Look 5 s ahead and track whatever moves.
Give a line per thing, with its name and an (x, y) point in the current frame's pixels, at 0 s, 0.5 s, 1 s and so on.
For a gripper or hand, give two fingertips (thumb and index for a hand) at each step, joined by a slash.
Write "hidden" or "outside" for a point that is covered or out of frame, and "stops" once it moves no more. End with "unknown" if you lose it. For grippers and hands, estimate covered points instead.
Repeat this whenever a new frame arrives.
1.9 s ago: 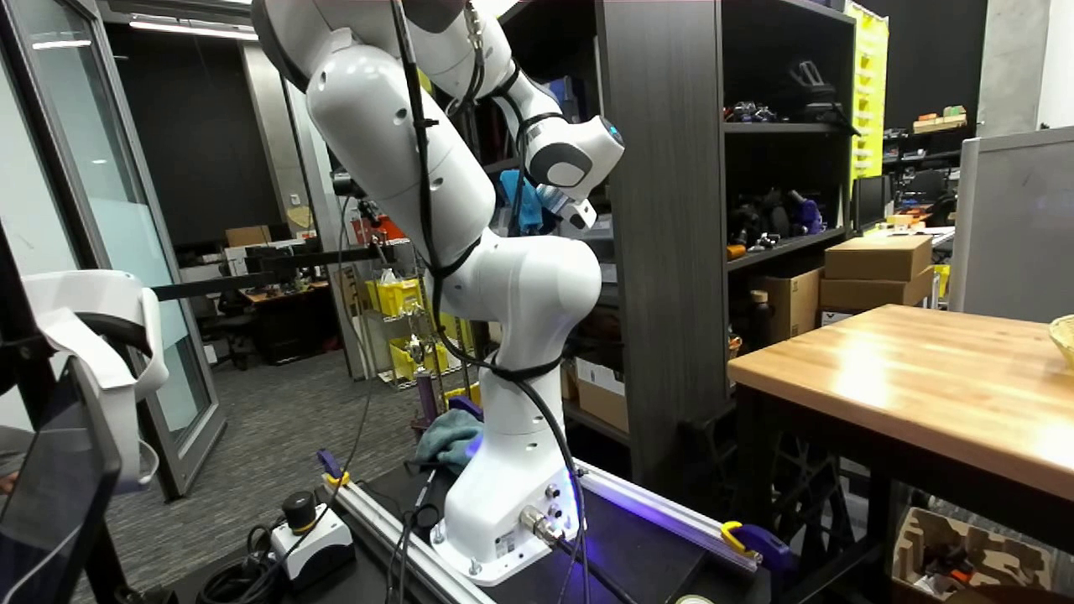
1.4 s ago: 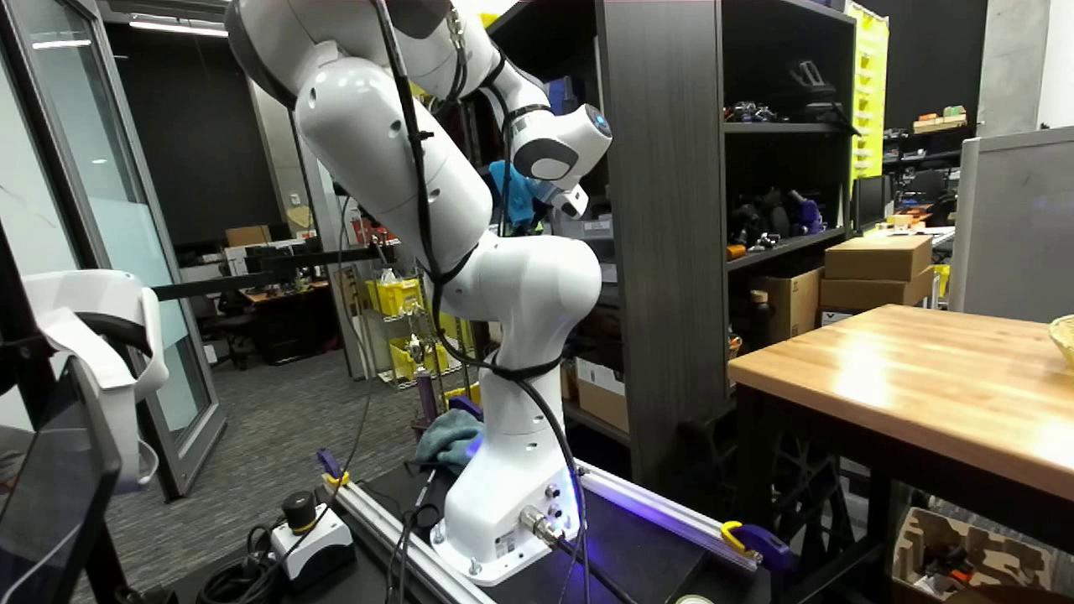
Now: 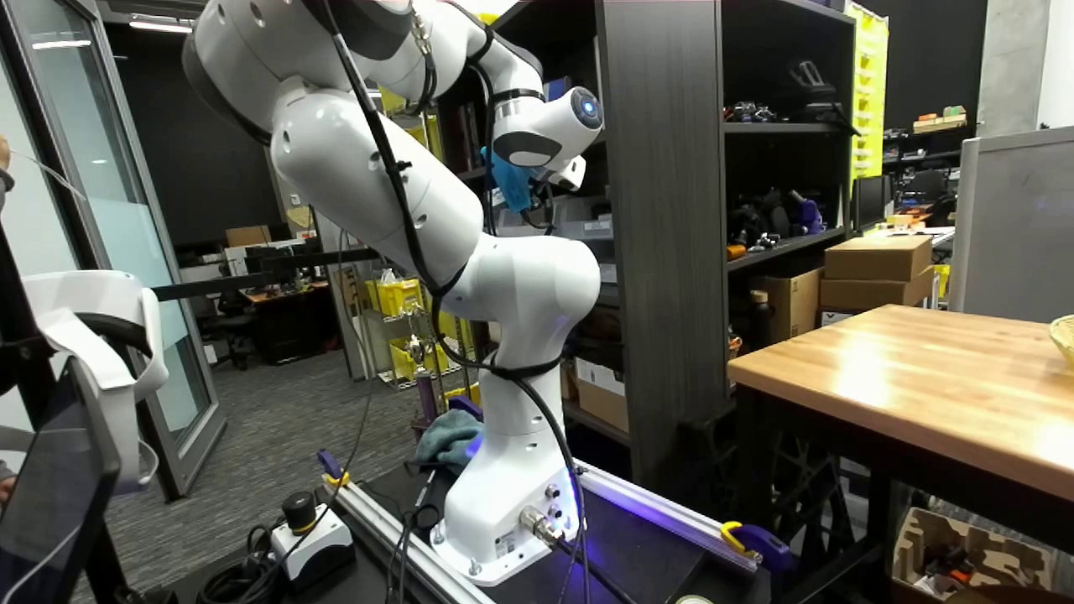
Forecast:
green box: hidden hidden hidden hidden hidden (559, 74) (566, 58) (579, 41) (578, 43) (574, 42) (561, 46)
coiled white cable: (27, 166) (39, 149) (52, 132) (57, 118) (46, 109) (35, 100) (32, 102) (31, 120) (25, 125) (22, 127) (26, 135)
human hand: (8, 153)/(5, 143) (25, 139)/(22, 130) (42, 126)/(39, 117) (51, 112)/(48, 104) (43, 97)/(40, 89) (36, 82)/(32, 74) (38, 83)/(34, 75) (46, 101)/(43, 93) (39, 105)/(38, 98) (35, 107)/(35, 98) (44, 115)/(42, 107)
gripper: (508, 204)/(501, 191) (499, 190)/(492, 176) (498, 172)/(491, 157) (501, 147)/(493, 133) (508, 136)/(499, 123) (534, 113)/(523, 101) (555, 77)/(544, 65) (576, 60)/(564, 49) (574, 71)/(561, 63) (575, 69)/(561, 62) (566, 68)/(551, 62)

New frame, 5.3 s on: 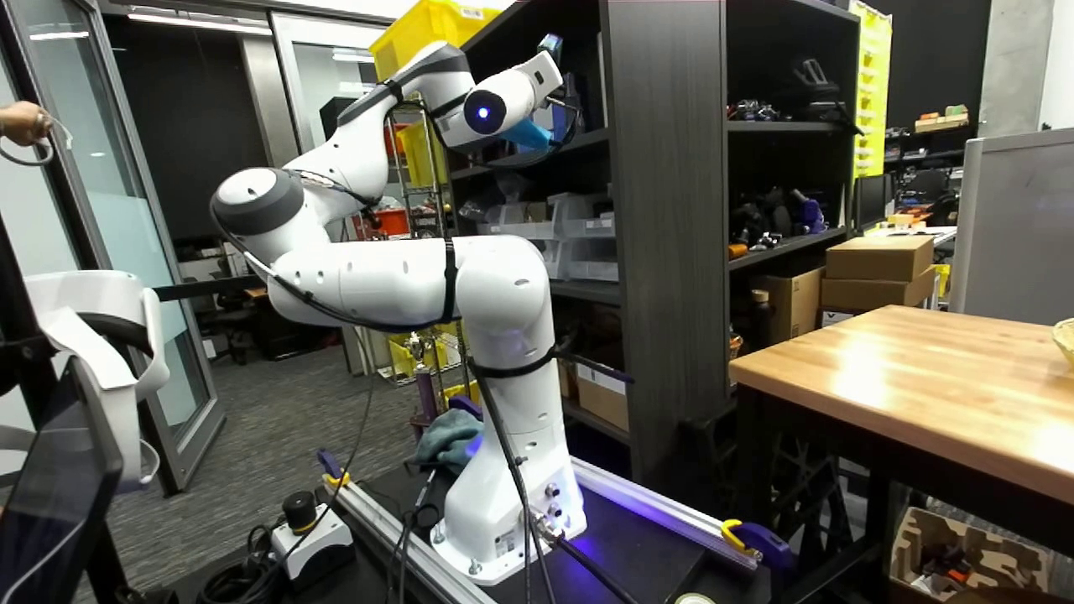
green box: (550, 54) (559, 72) (574, 74) (577, 67) (568, 59) (563, 61) (566, 73) (570, 77) (574, 82) (574, 88) (577, 90)
coiled white cable: (30, 141) (30, 130) (30, 134) (32, 139) (44, 150) (56, 160) (62, 162) (63, 166) (64, 169) (65, 169) (76, 162)
human hand: (52, 121)/(47, 112) (48, 110)/(45, 102) (50, 113)/(47, 105) (53, 118)/(51, 110) (67, 131)/(66, 122) (79, 140)/(80, 132) (84, 142)/(86, 135) (87, 146)/(88, 139) (89, 151)/(91, 143) (90, 151)/(92, 143) (99, 147)/(102, 138)
gripper: (556, 80)/(542, 76) (563, 100)/(549, 96) (584, 99)/(570, 94) (587, 92)/(574, 88) (580, 79)/(566, 77) (576, 79)/(562, 79) (581, 93)/(569, 94) (589, 99)/(577, 100) (591, 100)/(579, 102) (590, 109)/(578, 111) (595, 108)/(584, 110)

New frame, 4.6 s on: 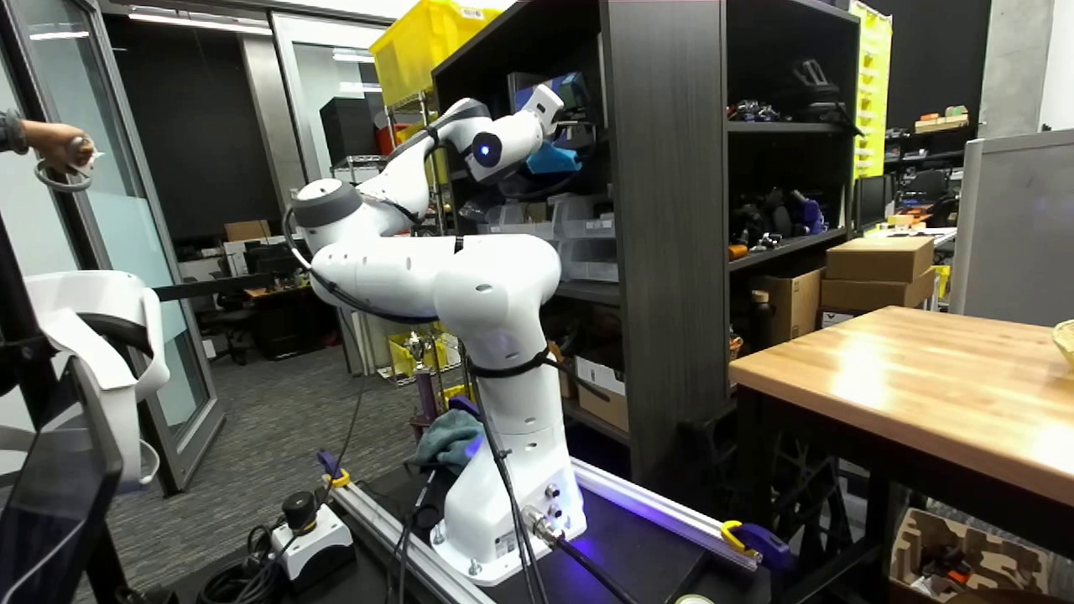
coiled white cable: (65, 169) (78, 161) (92, 157) (101, 152) (100, 149) (99, 145) (99, 143) hidden hidden hidden hidden
human hand: (91, 151)/(92, 143) (102, 146)/(105, 137) (113, 143)/(116, 134) (119, 137)/(121, 129) (120, 135)/(121, 125) (120, 133)/(121, 122) (121, 131)/(121, 119) outside outside outside outside

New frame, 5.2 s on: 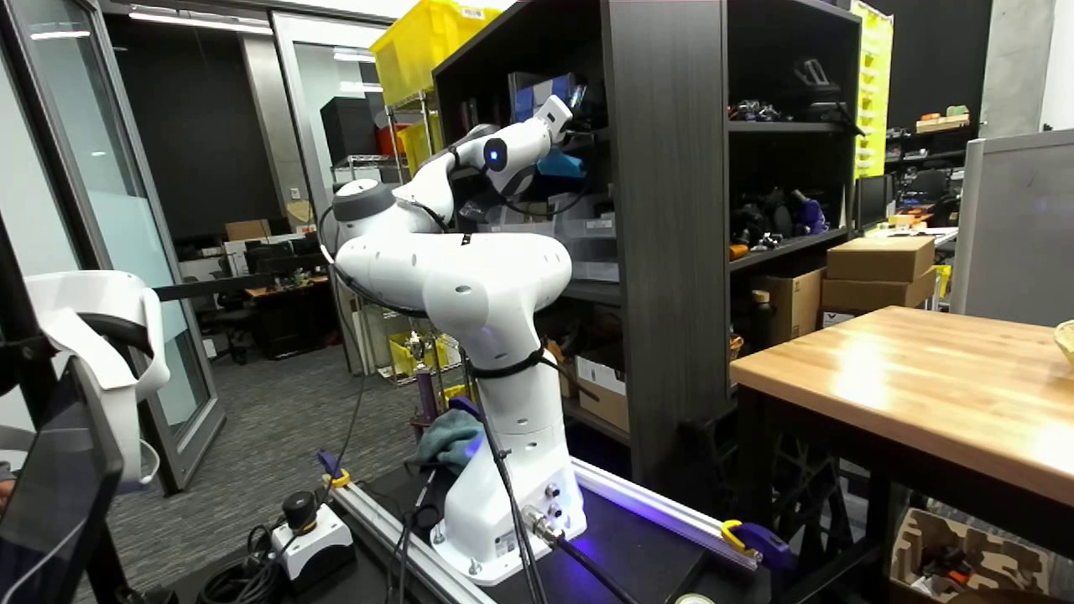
gripper: (608, 116)/(582, 117) (607, 119)/(581, 125) (613, 118)/(588, 124) (612, 119)/(586, 126) (612, 121)/(586, 127) (612, 122)/(585, 127) (611, 123)/(583, 131) (611, 124)/(582, 131) (604, 124)/(572, 122) (629, 131)/(597, 114) (671, 138)/(647, 110)

